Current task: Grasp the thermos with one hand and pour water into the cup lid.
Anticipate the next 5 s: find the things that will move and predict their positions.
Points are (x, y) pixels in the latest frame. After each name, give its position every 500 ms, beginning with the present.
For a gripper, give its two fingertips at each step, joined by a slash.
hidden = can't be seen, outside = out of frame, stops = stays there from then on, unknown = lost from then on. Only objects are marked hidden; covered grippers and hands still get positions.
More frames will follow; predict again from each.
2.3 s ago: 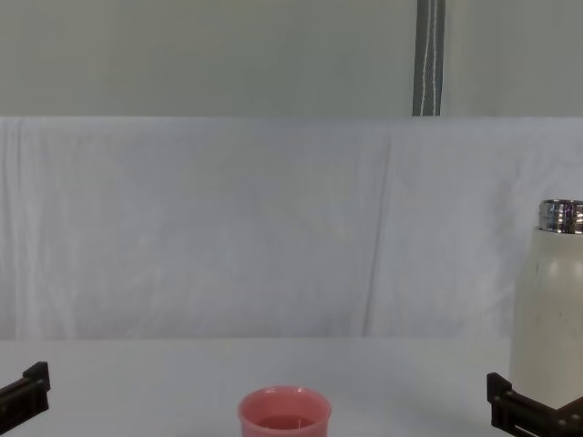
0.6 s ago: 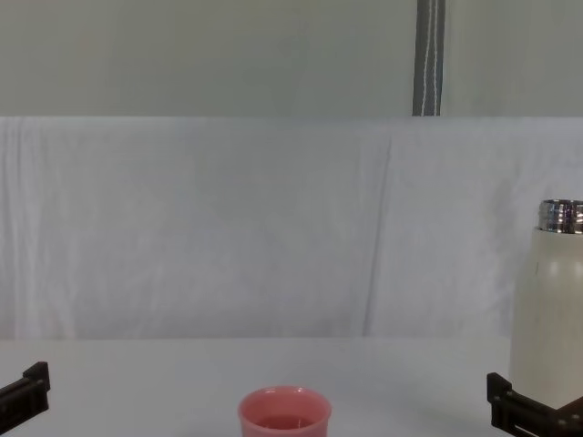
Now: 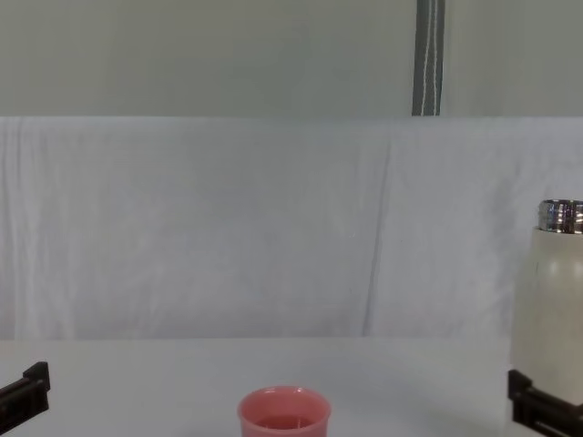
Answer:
robot's right gripper: (510, 371)/outside (553, 347)/outside (570, 346)/outside (560, 349)/outside (546, 350)/outside (528, 343)/outside (518, 338)/outside (512, 338)/outside stops

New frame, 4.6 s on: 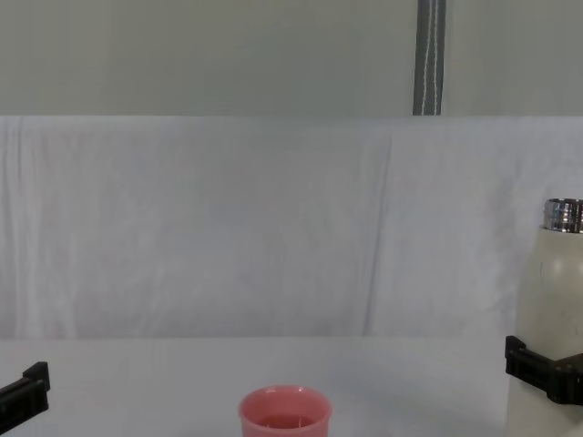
cream thermos bottle: (554, 328) (555, 328) (559, 323) (562, 312) (557, 290) (543, 268) (528, 246) (511, 235) (486, 249) (461, 273) (445, 292)
robot's right gripper: (509, 336)/outside (511, 336)/outside (512, 335)/outside (521, 312)/outside (519, 284)/outside (517, 285)/outside (497, 264)/(566, 221) (473, 258)/(532, 200) (456, 279)/(507, 214) (434, 305)/(474, 232) (419, 327)/(454, 250)

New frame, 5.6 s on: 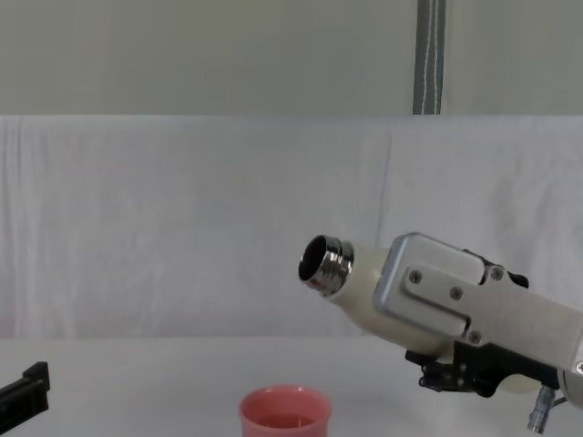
cream thermos bottle: (424, 315) (423, 325) (423, 331) (422, 324) (419, 318) (415, 317) (413, 316) (416, 312) (419, 308) stops
robot's right gripper: (407, 348)/(437, 269) (404, 366)/(427, 283) (409, 369)/(424, 285) (409, 364)/(421, 279) (410, 358)/(418, 273) (408, 357)/(415, 272) (404, 356)/(409, 271) (408, 351)/(412, 265) (413, 349)/(415, 264) stops

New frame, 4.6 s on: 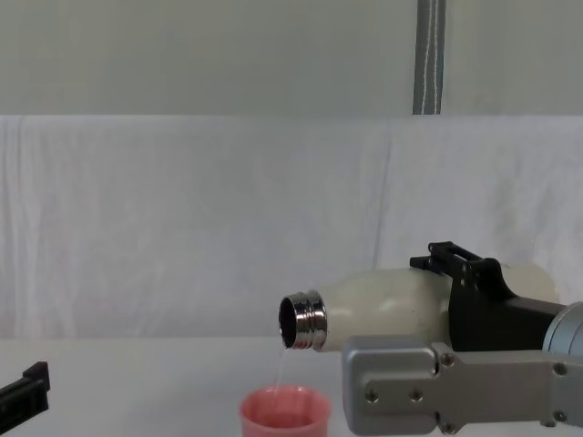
cream thermos bottle: (420, 308) (423, 306) (426, 303) (427, 300) (427, 297) (428, 293) (429, 290) (430, 288) (428, 287) (427, 282) (438, 263)
robot's right gripper: (414, 347)/(414, 262) (414, 347)/(415, 262) (419, 343)/(419, 258) (420, 339)/(419, 254) (420, 337)/(419, 253) (422, 333)/(421, 249) (423, 329)/(422, 245) (424, 326)/(422, 242) (422, 325)/(421, 241) (420, 324)/(425, 239) (411, 301)/(431, 217)

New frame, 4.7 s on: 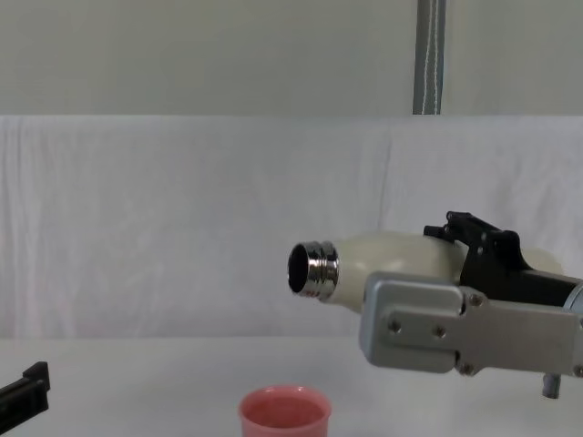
cream thermos bottle: (427, 279) (444, 253) (462, 228) (485, 218) (518, 229) (524, 259) (530, 289) (536, 319) (540, 324) stops
robot's right gripper: (415, 316)/(428, 231) (408, 289)/(436, 207) (415, 250)/(464, 178) (446, 236)/(511, 187) (470, 238)/(540, 213) (481, 265)/(551, 250) (484, 304)/(554, 291) (488, 323)/(557, 311) (494, 332)/(563, 322) stops

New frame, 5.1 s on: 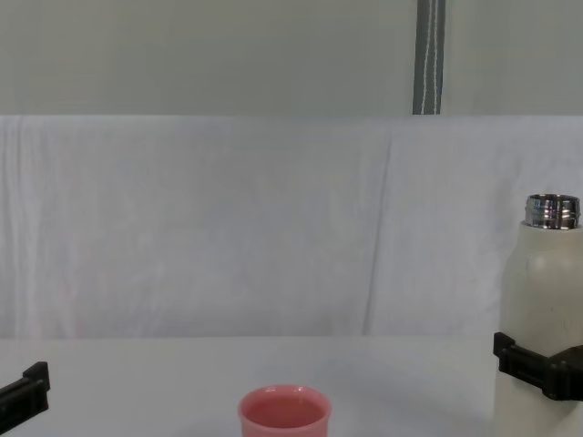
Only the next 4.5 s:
robot's right gripper: (496, 332)/(564, 323) (494, 333)/(566, 323) (494, 333)/(566, 323) (499, 332)/(571, 321) (506, 337)/(581, 327) (520, 347)/outside (504, 372)/outside (490, 401)/(572, 385) (462, 402)/(542, 385) (462, 403)/(541, 386)

